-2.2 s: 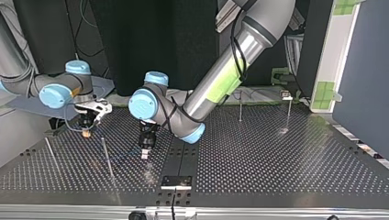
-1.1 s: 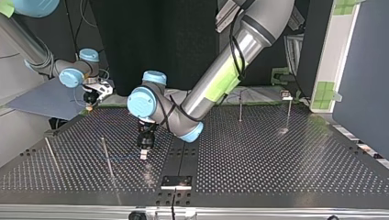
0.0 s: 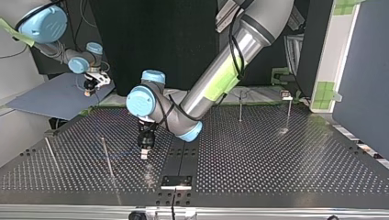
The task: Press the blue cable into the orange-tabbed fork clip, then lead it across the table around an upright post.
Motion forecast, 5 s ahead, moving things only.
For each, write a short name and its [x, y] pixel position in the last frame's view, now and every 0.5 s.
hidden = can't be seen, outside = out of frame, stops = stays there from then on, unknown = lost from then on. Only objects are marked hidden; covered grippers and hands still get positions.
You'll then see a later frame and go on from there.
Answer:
thin blue cable: [146, 149] [145, 148] [145, 148] [146, 145] [147, 142] [150, 140] [152, 138] stops
robot's left gripper: [145, 153] [145, 153] [146, 152] [148, 148] [148, 145] [146, 135] [146, 135] [147, 135] [140, 123] [130, 124] [123, 124]
robot's right gripper: [90, 92] [98, 86] [100, 90] [100, 91] stops

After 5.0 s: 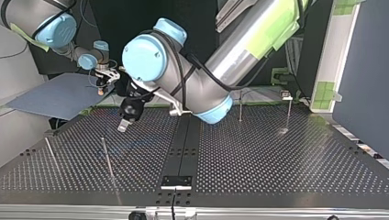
robot's left gripper: [123, 124] [119, 132] [131, 120] [131, 118] [141, 117] [147, 119] [147, 119] [146, 115] [146, 118] [141, 112] [148, 110]

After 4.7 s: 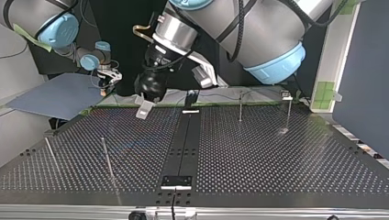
robot's left gripper: [141, 109] [151, 108] [158, 99] [170, 97] [177, 89] [184, 82] [190, 74] [197, 66] [203, 56] [207, 51] [207, 51]

